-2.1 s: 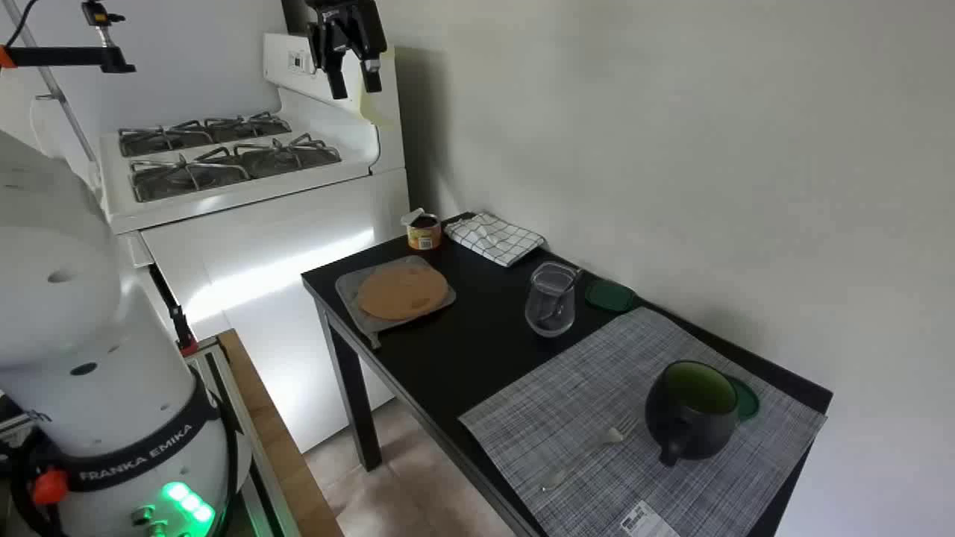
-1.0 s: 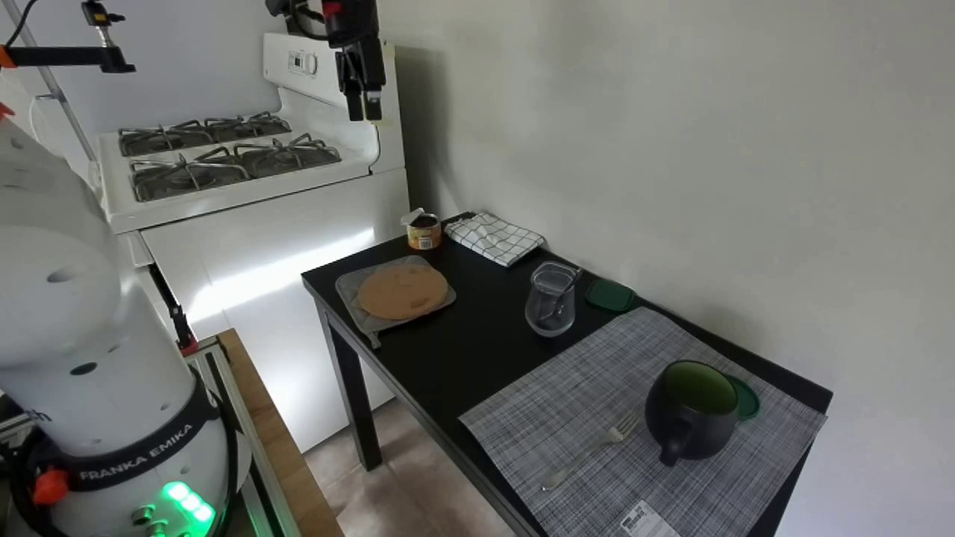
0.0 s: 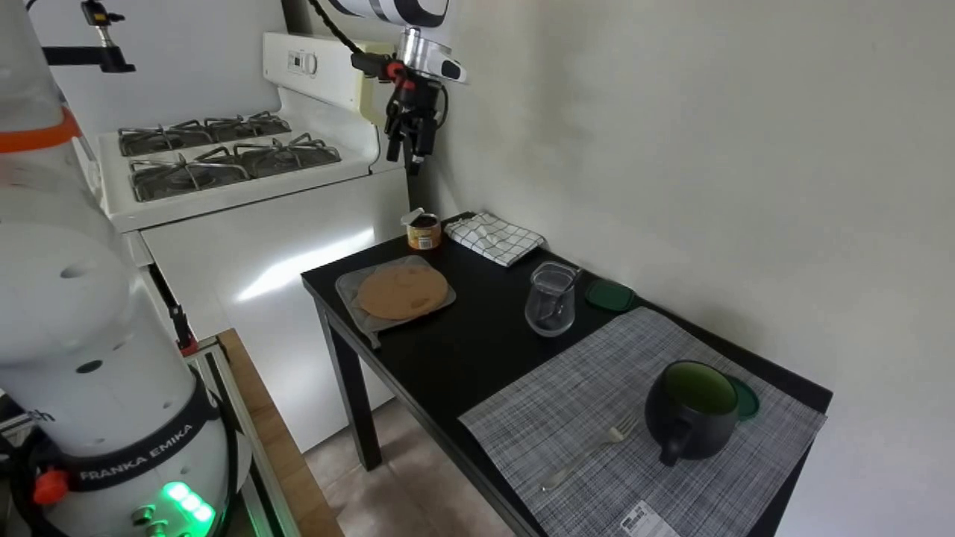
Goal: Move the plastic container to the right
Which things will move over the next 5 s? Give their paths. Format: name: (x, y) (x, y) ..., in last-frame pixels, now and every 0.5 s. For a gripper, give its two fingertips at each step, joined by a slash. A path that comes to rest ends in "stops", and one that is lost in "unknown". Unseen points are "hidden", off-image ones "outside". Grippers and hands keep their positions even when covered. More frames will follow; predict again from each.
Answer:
clear plastic container: (555, 279) (555, 279) (555, 279) (555, 279) (555, 279) (555, 279) (555, 279) (555, 279) (556, 279) (558, 272) (554, 230)
gripper: (414, 175)/(395, 162) (430, 178)/(410, 163) (477, 204)/(444, 189) (494, 214)/(460, 200) (521, 229)/(485, 220) (541, 262)/(507, 255) (535, 274)/(517, 270) (550, 261)/(526, 256) (553, 271)/(539, 268) (547, 267)/(544, 267) (543, 227)/(540, 227)

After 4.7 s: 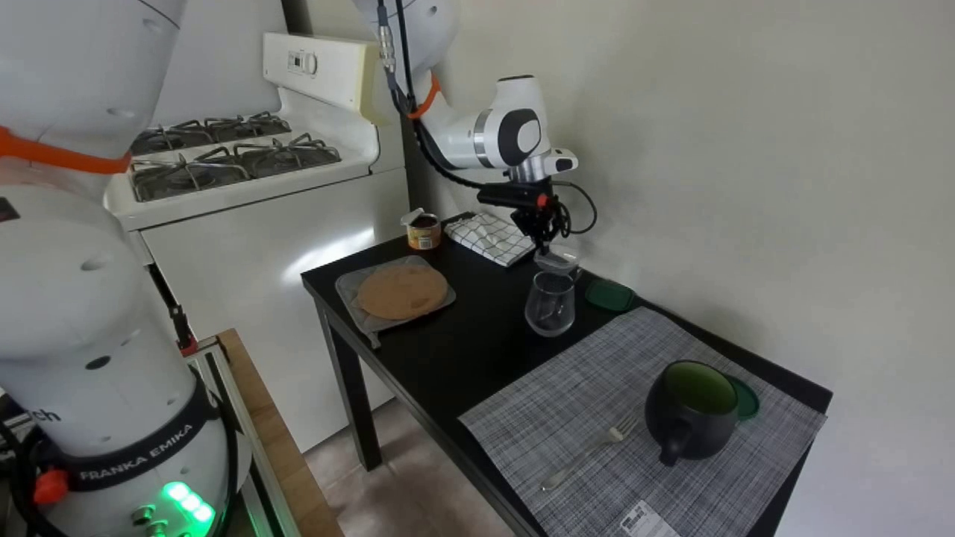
clear plastic container: (557, 260) (555, 207) (600, 205) (606, 224) (603, 250) (555, 267) (487, 291) (449, 308) (460, 319) (473, 344) (489, 362)
gripper: (546, 254)/(543, 253) (548, 197)/(545, 197) (595, 190)/(593, 189) (596, 207)/(594, 206) (607, 240)/(606, 238) (560, 250)/(559, 246) (484, 270)/(484, 267) (451, 297)/(451, 295) (462, 291)/(461, 288) (466, 342)/(464, 340) (480, 343)/(478, 341)

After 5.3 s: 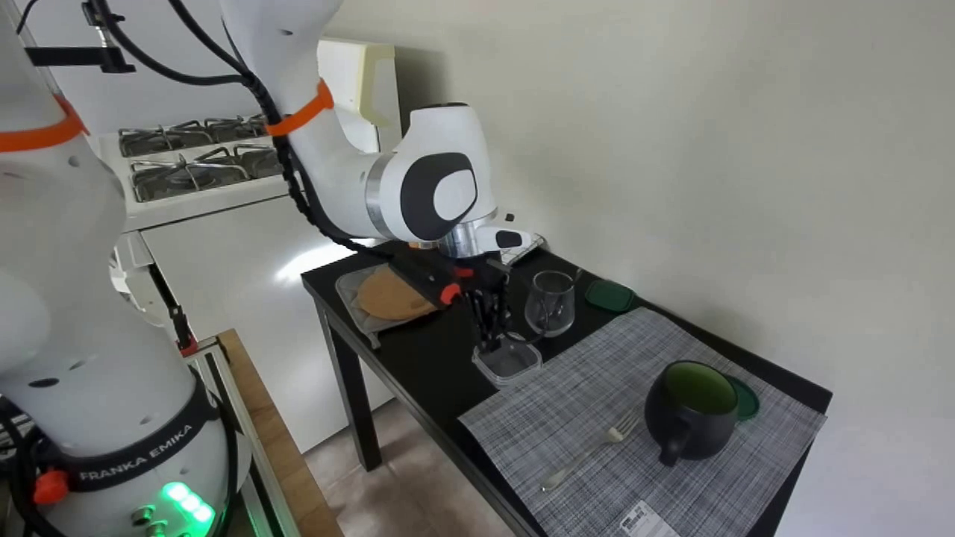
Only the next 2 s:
clear plastic container: (507, 359) (528, 389) (544, 400) (554, 409) (555, 411)
gripper: (495, 347)/(492, 345) (517, 377)/(514, 375) (533, 389)/(530, 387) (552, 400)/(532, 380) (548, 356)/(518, 326)

